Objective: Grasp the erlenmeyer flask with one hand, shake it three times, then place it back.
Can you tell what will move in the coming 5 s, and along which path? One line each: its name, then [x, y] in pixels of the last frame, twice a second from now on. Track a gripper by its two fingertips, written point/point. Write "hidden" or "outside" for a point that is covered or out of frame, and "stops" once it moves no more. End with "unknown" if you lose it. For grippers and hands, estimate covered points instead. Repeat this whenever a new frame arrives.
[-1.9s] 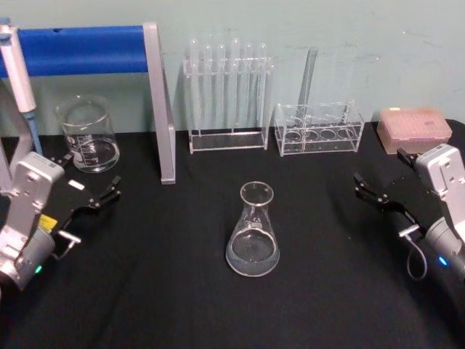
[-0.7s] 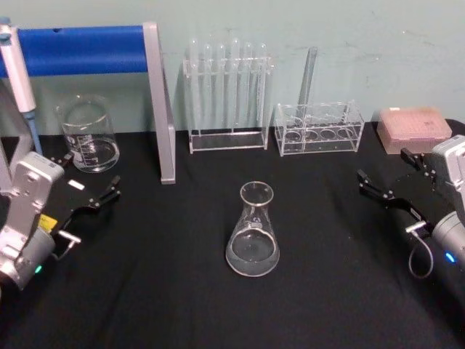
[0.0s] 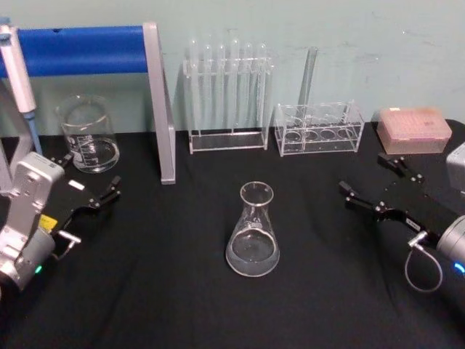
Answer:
robot's right gripper: [346, 186]/[383, 159] [327, 206]/[358, 171] [305, 219]/[331, 181] [280, 230]/[302, 191] [261, 228]/[283, 191] [248, 227]/[269, 190] [242, 225]/[263, 189] [242, 226]/[263, 190] [242, 226]/[264, 189] [243, 223]/[262, 191] [247, 215]/[257, 198]

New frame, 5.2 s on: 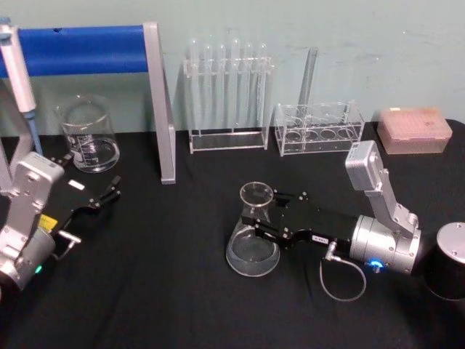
glass erlenmeyer flask: [254, 234] [254, 230] [270, 185] [304, 167] [292, 170] [269, 179] [246, 187] [259, 177] [341, 162] [318, 165] [271, 173]
robot's right gripper: [247, 215]/[257, 198] [249, 212]/[259, 196] [269, 161]/[285, 150] [305, 140]/[323, 132] [327, 140]/[347, 134] [308, 144]/[328, 137] [241, 163]/[259, 151] [256, 153]/[273, 143] [345, 135]/[366, 129] [335, 136]/[356, 130] [256, 151]/[274, 140]

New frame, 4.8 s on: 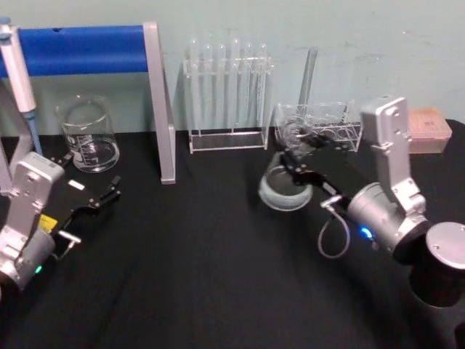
glass erlenmeyer flask: [288, 169] [246, 179] [305, 162] [348, 162] [312, 168] [254, 185] [281, 179] [330, 166] [345, 160] [301, 168] [264, 179]
robot's right gripper: [285, 144]/[304, 135] [239, 156]/[257, 144] [301, 137]/[321, 129] [354, 137]/[375, 131] [314, 143]/[334, 135] [243, 164]/[259, 151] [245, 157]/[261, 145] [327, 133]/[346, 126] [358, 134]/[379, 128] [291, 144]/[310, 135] [255, 157]/[272, 146]

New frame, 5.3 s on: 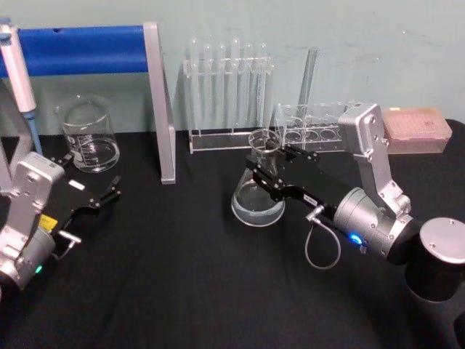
glass erlenmeyer flask: [260, 182] [259, 200] [257, 219] [254, 231] [253, 238] [252, 242] stops
robot's right gripper: [254, 160]/[270, 148] [251, 178]/[264, 163] [251, 200]/[263, 183] [247, 213]/[257, 195] [247, 219]/[256, 201] [246, 223]/[255, 205] stops

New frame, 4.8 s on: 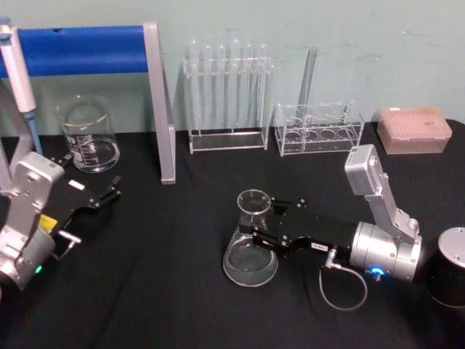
robot's right gripper: [245, 224]/[254, 207] [245, 224]/[254, 207] [241, 231]/[257, 201] [240, 235]/[260, 198] [244, 240]/[264, 202] [272, 243]/[294, 205] [324, 185]/[361, 162] [337, 172]/[378, 158] [332, 180]/[371, 167] stops

